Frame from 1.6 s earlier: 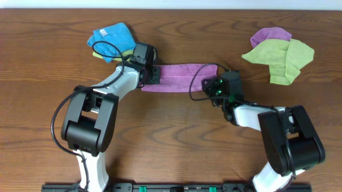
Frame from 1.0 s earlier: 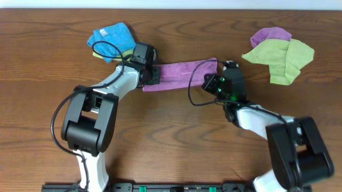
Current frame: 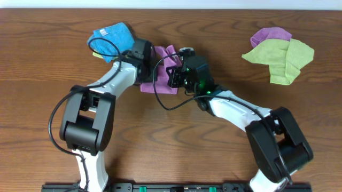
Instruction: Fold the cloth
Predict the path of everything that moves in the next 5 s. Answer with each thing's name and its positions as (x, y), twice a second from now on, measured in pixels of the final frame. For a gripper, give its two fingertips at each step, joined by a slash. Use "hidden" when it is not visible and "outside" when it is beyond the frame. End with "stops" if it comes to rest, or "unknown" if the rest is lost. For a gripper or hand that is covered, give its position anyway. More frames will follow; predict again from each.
purple cloth with white tag: (161, 72) (159, 74) (157, 77) (155, 79) (153, 82) stops
robot's left gripper: (152, 75)/(152, 75) (138, 58)/(138, 58) (134, 55)/(134, 55) (134, 56)/(134, 56) (130, 56)/(131, 56) (116, 51)/(118, 51) (107, 51)/(123, 48) (105, 50)/(129, 45) (112, 61)/(133, 53) (118, 74)/(137, 63) (126, 89)/(143, 77)
robot's right gripper: (166, 69)/(166, 69) (161, 75)/(161, 75) (160, 79)/(160, 79) (154, 80)/(154, 80) (142, 83)/(145, 82) (131, 92)/(139, 88) (124, 90)/(135, 84) (163, 69)/(185, 63) (218, 81)/(245, 78) (230, 123)/(254, 125) (232, 128)/(255, 129)

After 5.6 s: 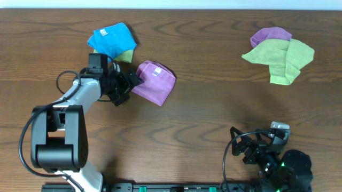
purple cloth with white tag: (153, 83) (154, 83) (149, 66) (142, 45) (135, 23) (126, 20) (121, 28) (117, 34) stops
robot's left gripper: (131, 95)/(144, 81) (138, 93)/(151, 78) (144, 88)/(147, 84) (150, 67)/(150, 67) (135, 20)/(135, 19) (120, 13)/(120, 13) (118, 26)/(119, 25) (109, 36)/(110, 36) (106, 40)/(109, 37) (95, 43)/(106, 35) (91, 43)/(104, 34)

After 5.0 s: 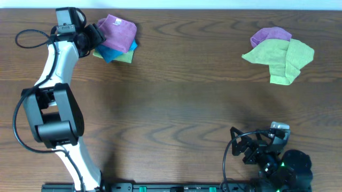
robot's left gripper: (91, 43)/(104, 34) (84, 24)/(93, 18) (110, 10)/(110, 9) (114, 24)/(114, 24) (115, 39)/(115, 39) (111, 31)/(115, 29) (95, 24)/(118, 17) (95, 19)/(118, 12) (90, 32)/(115, 26) (81, 38)/(109, 34) (76, 70)/(105, 67)

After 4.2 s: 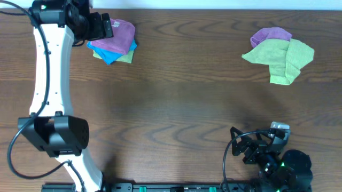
robot's left gripper: (86, 35)/(112, 30) (79, 48)/(108, 45) (76, 93)/(105, 90) (83, 125)/(110, 121) (84, 135)/(111, 132) (84, 139)/(111, 136) stops
robot's right gripper: (232, 128)/(255, 130) (232, 128)/(255, 130) (232, 128)/(255, 130) (232, 128)/(255, 130) (232, 128)/(255, 130) (232, 128)/(255, 130) (232, 128)/(255, 130) (232, 133)/(255, 136) (234, 133)/(261, 130) (237, 135)/(265, 133) (239, 135)/(266, 135)

